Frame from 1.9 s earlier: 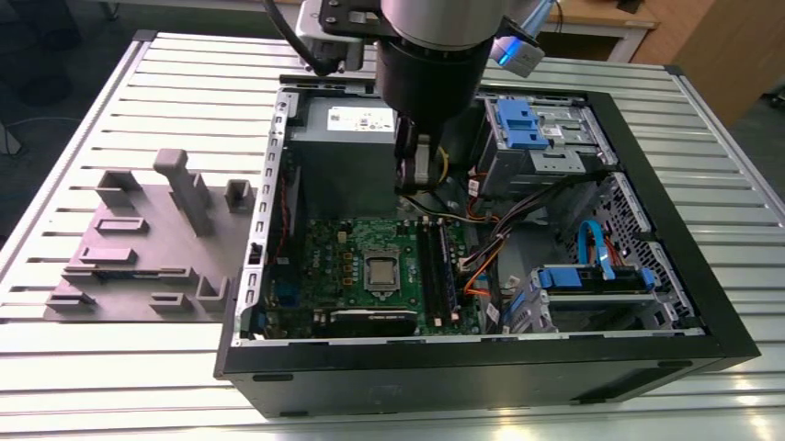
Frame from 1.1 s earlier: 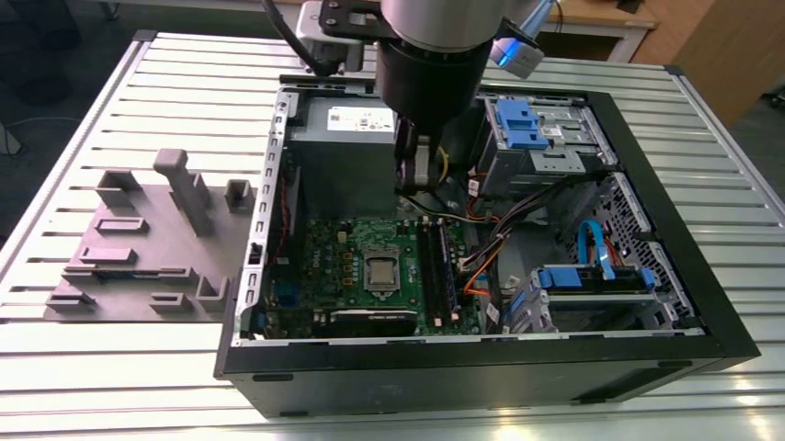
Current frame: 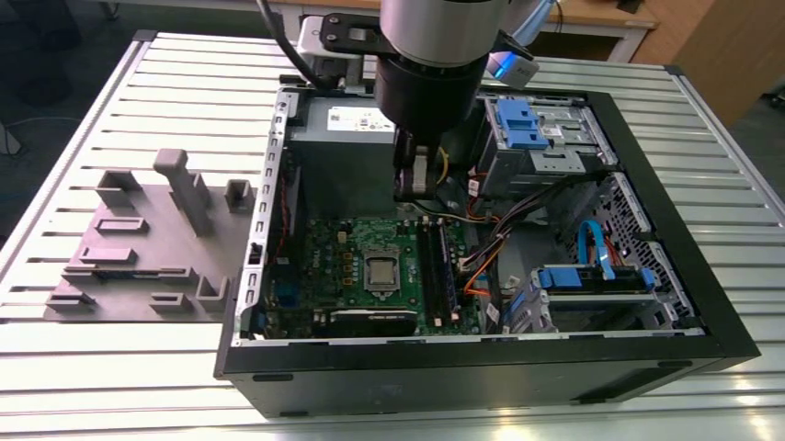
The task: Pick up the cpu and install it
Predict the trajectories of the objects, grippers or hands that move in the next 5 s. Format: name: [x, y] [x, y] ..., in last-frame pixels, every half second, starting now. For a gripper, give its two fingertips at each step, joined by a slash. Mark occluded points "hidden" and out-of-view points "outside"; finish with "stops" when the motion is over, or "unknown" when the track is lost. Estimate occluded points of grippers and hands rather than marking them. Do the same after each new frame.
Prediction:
gripper: [406, 201]/[406, 201] [406, 201]/[406, 201] [406, 201]/[406, 201] [406, 204]/[406, 204] [405, 207]/[405, 207] [405, 209]/[405, 210] [404, 214]/[404, 214] [401, 219]/[401, 219] [399, 223]/[399, 224] [398, 229]/[398, 229] [398, 231]/[398, 232]

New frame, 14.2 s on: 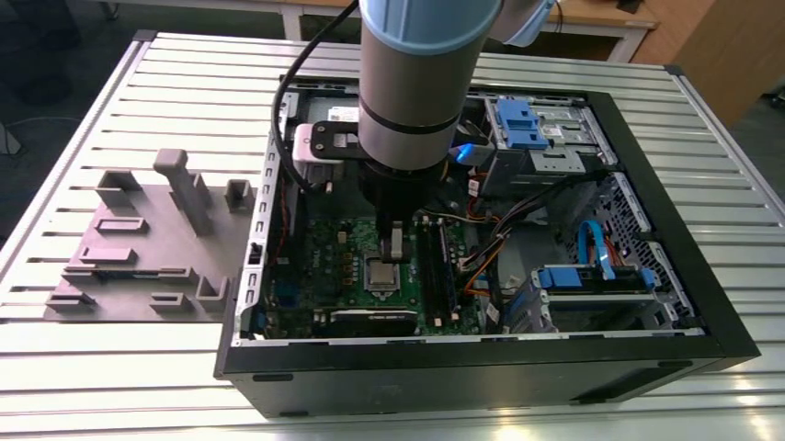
gripper: [391, 251]/[391, 251] [391, 251]/[391, 251] [392, 247]/[392, 247] [392, 239]/[392, 239] [392, 235]/[392, 235] [392, 232]/[392, 232] [392, 226]/[392, 226] [393, 223]/[393, 224] [393, 222]/[393, 222] [393, 216]/[393, 216] [394, 213]/[394, 213]

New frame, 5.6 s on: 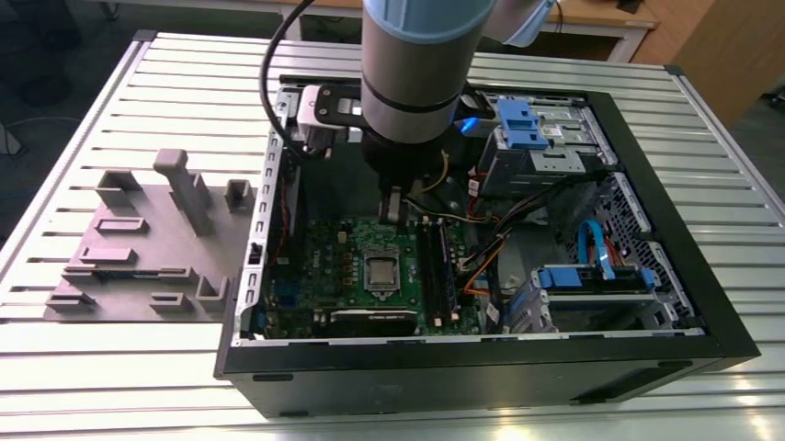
gripper: [394, 208]/[394, 208] [395, 207]/[395, 207] [396, 202]/[396, 202] [399, 200]/[399, 201] [403, 200]/[403, 201] [405, 201]/[405, 201] [406, 204]/[406, 204] [409, 206]/[409, 206] [413, 206]/[413, 206] stops

